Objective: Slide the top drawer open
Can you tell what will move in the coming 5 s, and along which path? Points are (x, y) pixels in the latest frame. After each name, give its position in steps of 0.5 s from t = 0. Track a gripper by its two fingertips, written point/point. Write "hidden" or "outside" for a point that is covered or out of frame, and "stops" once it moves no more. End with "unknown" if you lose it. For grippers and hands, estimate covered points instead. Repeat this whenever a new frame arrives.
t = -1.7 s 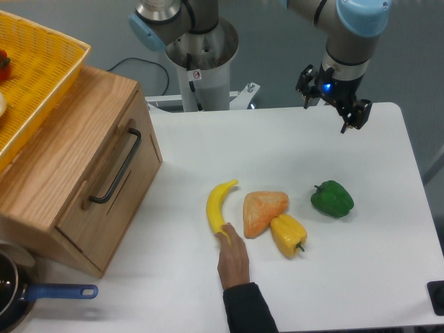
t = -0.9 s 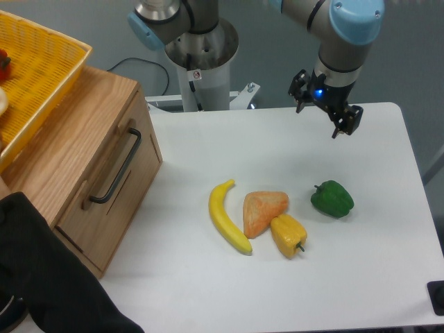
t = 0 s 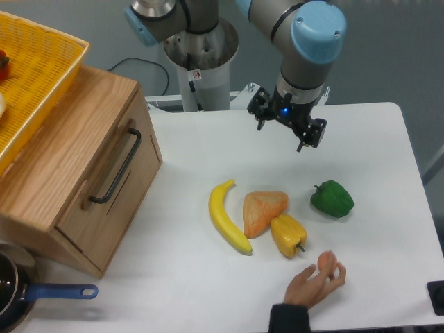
brown egg: (327, 263) (320, 242) (313, 222) (308, 206) stops
gripper: (299, 147)/(262, 128) (292, 150)/(254, 133) (279, 154)/(239, 141) (248, 166)/(208, 155) (218, 173)/(177, 163) (193, 174)/(151, 165) (175, 170)/(133, 161) (171, 170)/(128, 160) (161, 169)/(118, 157) stops

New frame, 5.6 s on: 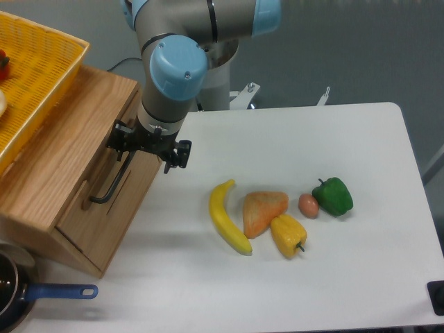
wooden drawer with black handle: (64, 163) (64, 163) (64, 163) (64, 163) (70, 165) (78, 168) (87, 171) (95, 174) (102, 177) (108, 179) (115, 181)
gripper: (164, 169)/(122, 158) (164, 169)/(121, 158) (163, 171)/(121, 159) (164, 172)/(121, 160) (173, 172)/(131, 162) (181, 174)/(139, 165) (192, 173)/(150, 164) (201, 174)/(159, 166) (210, 174)/(168, 166) (218, 174)/(176, 167) (221, 175)/(179, 168)

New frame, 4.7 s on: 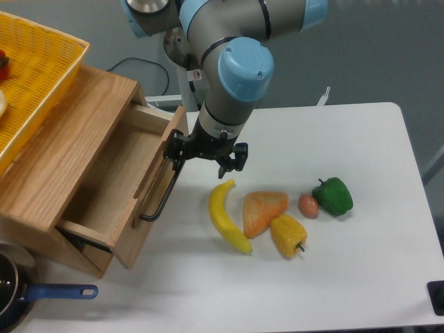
wooden drawer with black handle: (110, 180) (117, 182) (126, 185) (133, 188) (137, 189) (140, 190) (142, 191) stops
gripper: (219, 174)/(176, 167) (226, 175)/(184, 168) (238, 177)/(195, 171) (244, 177)/(201, 171) (248, 177)/(206, 170) (251, 176)/(209, 170) (252, 176)/(210, 170) (255, 177)/(213, 171) (254, 175)/(212, 169) (259, 172)/(217, 166) (274, 158)/(232, 146)

